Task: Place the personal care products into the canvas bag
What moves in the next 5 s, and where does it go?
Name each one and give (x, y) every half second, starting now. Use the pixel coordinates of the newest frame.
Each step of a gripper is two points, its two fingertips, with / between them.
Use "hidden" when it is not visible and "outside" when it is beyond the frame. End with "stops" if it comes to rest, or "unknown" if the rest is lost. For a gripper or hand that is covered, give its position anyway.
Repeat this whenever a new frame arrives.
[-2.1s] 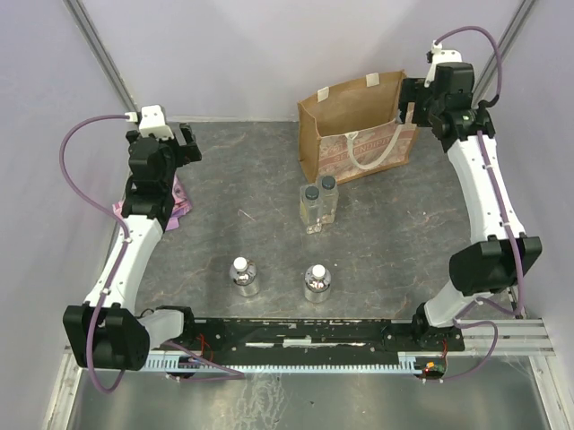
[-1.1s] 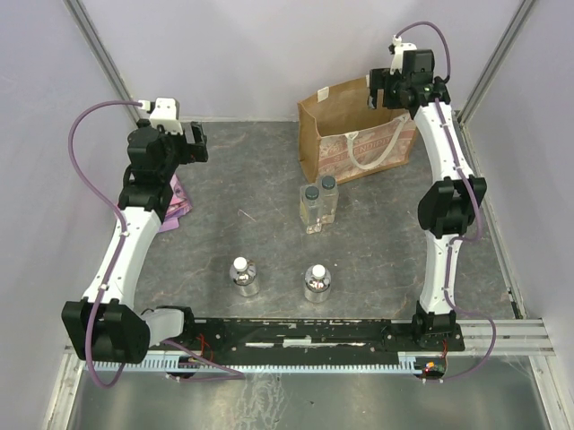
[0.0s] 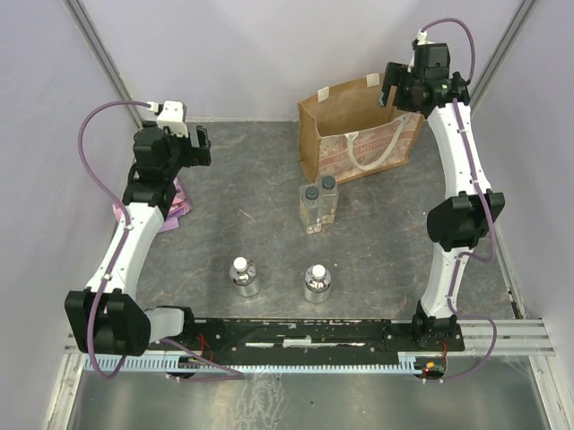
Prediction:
canvas bag: (357, 128) (357, 128) (368, 136) (403, 166) (399, 200) (390, 208) (392, 208) (400, 208) (404, 187) (411, 177) (412, 176)
robot's left gripper: (177, 138)/(209, 141) (180, 140)/(212, 144) (188, 139)/(218, 143) (256, 112)/(282, 126) (324, 136)/(343, 156) (348, 157)/(363, 179) (357, 174)/(370, 196) (368, 180)/(369, 181) (377, 158)/(378, 159) (350, 139)/(372, 156) (291, 98)/(316, 107)
robot's right gripper: (381, 102)/(412, 107) (378, 132)/(406, 141) (388, 144)/(388, 144) (432, 172)/(432, 172) (427, 212)/(427, 212) (418, 203)/(448, 204) (430, 171)/(468, 174) (427, 166)/(464, 168) (410, 178)/(443, 177) (374, 183)/(403, 177) (351, 172)/(380, 164)

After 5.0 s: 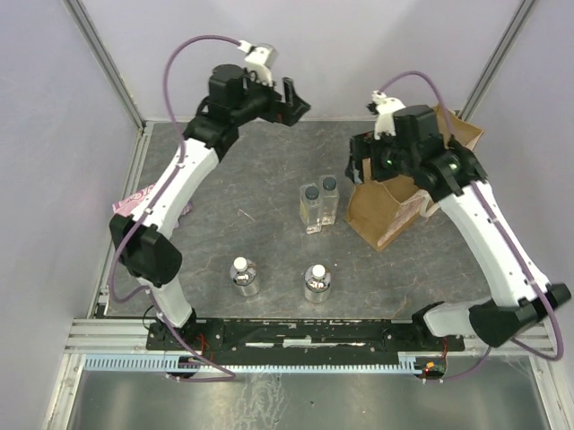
clear square bottle with black label: (328, 200) (328, 200) (328, 200) (328, 200) (328, 199) (330, 195) (336, 173) (343, 137) hidden (425, 133) (424, 138)
robot's left gripper: (283, 98)/(309, 106) (241, 122)/(269, 128) (232, 123)/(261, 129) (229, 123)/(258, 129) (229, 124)/(258, 130) (231, 125)/(260, 132) (240, 123)/(267, 130) (293, 129)/(314, 143) (340, 138)/(357, 156) (365, 146)/(382, 162) (372, 167)/(372, 167)
robot's right gripper: (346, 172)/(375, 163) (315, 166)/(340, 158) (317, 172)/(340, 166) (319, 188)/(342, 184) (317, 197)/(338, 193) (320, 196)/(335, 192) (323, 174)/(338, 169) (354, 116)/(372, 111) (427, 80)/(451, 77) (423, 123)/(444, 120) (420, 137)/(441, 134)

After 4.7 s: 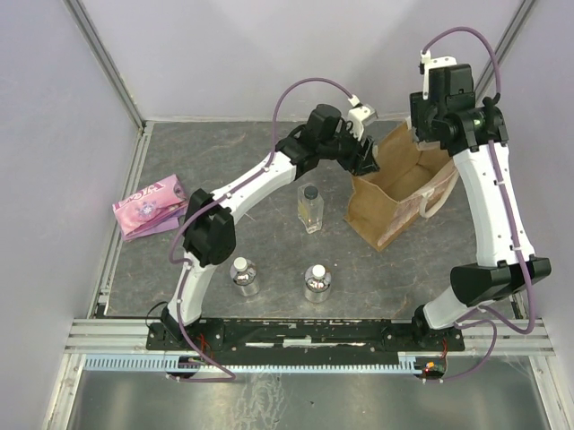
canvas bag: (411, 177) (402, 182) (393, 186) (386, 187) (386, 187) (386, 187) (386, 187) (387, 186) (387, 184) stops
clear square bottle with black label: (425, 133) (423, 143) (420, 154) (409, 167) (409, 169) (409, 169) (409, 170) (410, 170) hidden hidden (411, 170)
robot's left gripper: (369, 159)/(379, 169) (367, 168)/(367, 168) (352, 169)/(352, 169) (344, 168)/(344, 168) (342, 168)/(342, 168) (342, 167)/(342, 167) (341, 166)/(342, 166) (341, 166)/(342, 166) (339, 165)/(340, 165) (333, 157)/(333, 158) (329, 144)/(347, 160)
robot's right gripper: (421, 130)/(442, 127) (419, 141)/(439, 138) (413, 154)/(431, 150) (407, 167)/(421, 160) (408, 174)/(421, 166) (408, 174)/(420, 167) (401, 172)/(424, 160) (409, 141)/(438, 132) (362, 151)/(392, 135) (334, 209)/(358, 183) (322, 216)/(346, 190)

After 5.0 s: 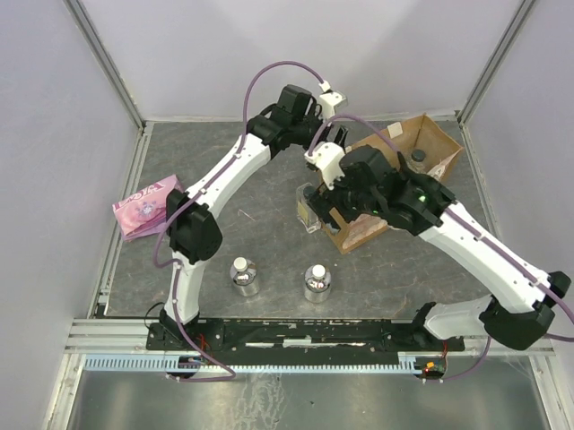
clear square bottle with yellow label: (310, 209) (310, 209) (310, 209) (310, 209) (310, 209) (308, 208) (308, 207) (303, 162) hidden (388, 125) (383, 158)
robot's left gripper: (328, 144)/(346, 160) (243, 125)/(269, 132) (224, 130)/(253, 136) (220, 131)/(249, 137) (219, 134)/(248, 139) (220, 135)/(249, 140) (224, 136)/(252, 142) (228, 134)/(255, 140) (251, 134)/(276, 145) (306, 150)/(329, 162) (320, 148)/(344, 159)
robot's right gripper: (320, 217)/(343, 191) (295, 220)/(316, 193) (300, 207)/(320, 183) (302, 207)/(322, 185) (300, 217)/(318, 198) (305, 213)/(315, 202) (305, 212)/(316, 201) (303, 164)/(317, 153) (353, 109)/(372, 101) (388, 120)/(409, 113) (383, 162)/(402, 156)

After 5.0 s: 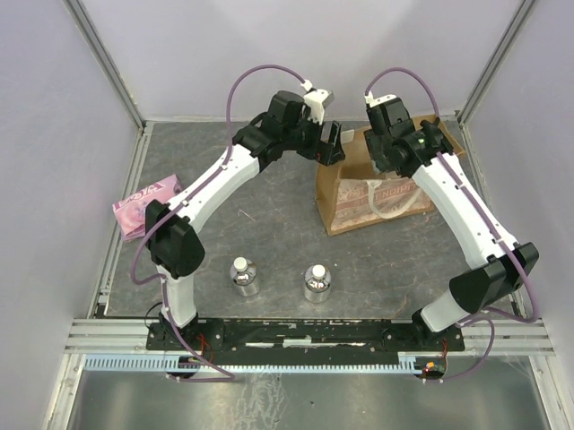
clear square bottle with yellow label: (382, 161) (391, 165) (395, 165) (398, 166) (400, 170) (401, 174) (401, 174) (401, 174) hidden hidden (401, 174)
robot's left gripper: (321, 146)/(345, 157) (321, 147)/(345, 157) (325, 155)/(346, 164) (334, 160)/(335, 161) (333, 160)/(335, 160) (333, 161)/(335, 162) (333, 160)/(335, 161) (333, 160)/(335, 161) (331, 160)/(333, 161) (329, 159)/(331, 160) (326, 160)/(329, 161)
robot's right gripper: (383, 163)/(402, 158) (389, 165)/(407, 161) (385, 165)/(402, 162) (395, 169)/(412, 166) (396, 176)/(412, 173) (396, 180)/(412, 178) (393, 176)/(419, 172) (400, 161)/(432, 156) (359, 180)/(389, 162) (320, 240)/(340, 212) (315, 275)/(331, 247)

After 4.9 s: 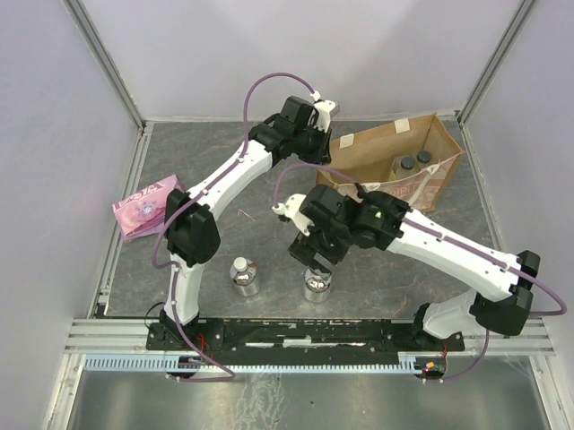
silver bottle with white cap: (317, 283) (317, 283) (317, 283) (317, 283) (317, 283) (317, 283) (334, 257) (352, 187) (375, 170) (380, 176) (374, 179)
robot's right gripper: (313, 270)/(330, 241) (319, 284)/(333, 256) (314, 292)/(326, 264) (317, 297)/(326, 270) (315, 296)/(324, 271) (316, 295)/(325, 270) (324, 273)/(342, 252) (341, 194)/(371, 178) (362, 158)/(391, 148) (367, 171)/(393, 165) (352, 181)/(376, 177)

